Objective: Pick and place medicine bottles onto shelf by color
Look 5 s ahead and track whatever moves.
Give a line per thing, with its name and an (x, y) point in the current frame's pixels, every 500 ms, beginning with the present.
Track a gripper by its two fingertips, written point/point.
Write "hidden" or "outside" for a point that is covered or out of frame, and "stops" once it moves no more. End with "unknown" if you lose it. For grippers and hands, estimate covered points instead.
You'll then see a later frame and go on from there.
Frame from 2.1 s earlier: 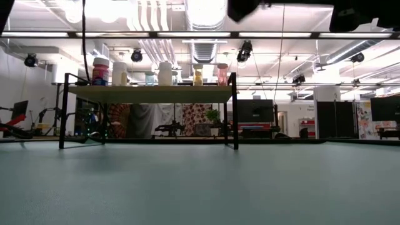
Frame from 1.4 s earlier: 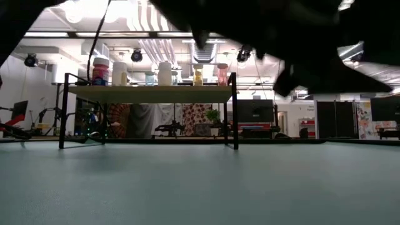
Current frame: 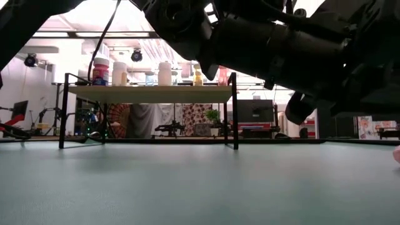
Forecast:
translucent pink medicine bottle: (398, 154) (396, 154) (396, 154) (396, 154) (396, 154) (395, 155) (392, 156) (390, 157) (387, 157) (381, 157) (377, 156)
robot's left gripper: outside outside outside outside/(392, 107) outside outside outside outside (394, 144)/(396, 153) (395, 147)/(396, 165) (374, 137)/(374, 141)
robot's right gripper: (364, 6)/(354, 10) (364, 6)/(354, 10) (364, 6)/(354, 10) outside outside outside outside outside outside outside outside

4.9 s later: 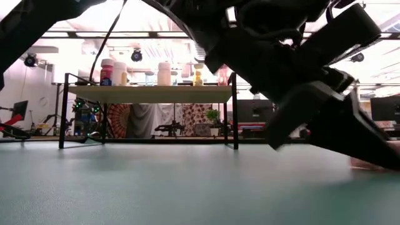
translucent pink medicine bottle: (377, 156) hidden hidden hidden hidden hidden hidden hidden (160, 4) (179, 28) (198, 52)
robot's left gripper: (393, 151)/(393, 155) (272, 1)/(270, 1) outside outside outside outside outside outside outside stops
robot's right gripper: outside outside outside outside outside outside outside outside outside (201, 36)/(203, 39) (213, 60)/(214, 63)

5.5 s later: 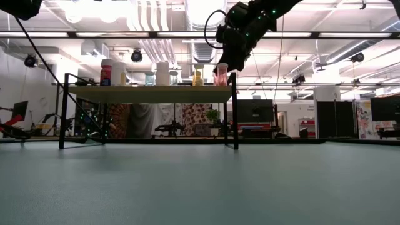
robot's left gripper: outside outside outside outside outside outside outside outside outside (97, 2)/(96, 1) (89, 22)/(88, 21)
robot's right gripper: (214, 72)/(215, 74) (214, 75)/(215, 77) (215, 76)/(216, 79) (215, 76)/(217, 80) (217, 61)/(220, 67) (246, 12)/(243, 22) (280, 7)/(271, 16) (310, 14)/(298, 22) (331, 13)/(317, 21) (329, 22)/(315, 30) (327, 37)/(314, 42)

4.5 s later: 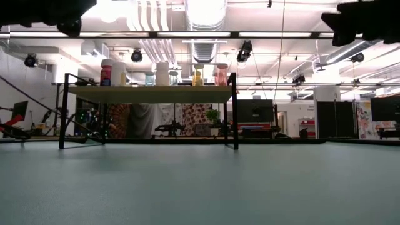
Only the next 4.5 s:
robot's left gripper: (97, 2)/(96, 1) (89, 22)/(88, 21) (91, 26)/(90, 25) (92, 29)/(91, 29) stops
robot's right gripper: (329, 22)/(315, 30) (327, 37)/(314, 42) (322, 43)/(312, 47) stops

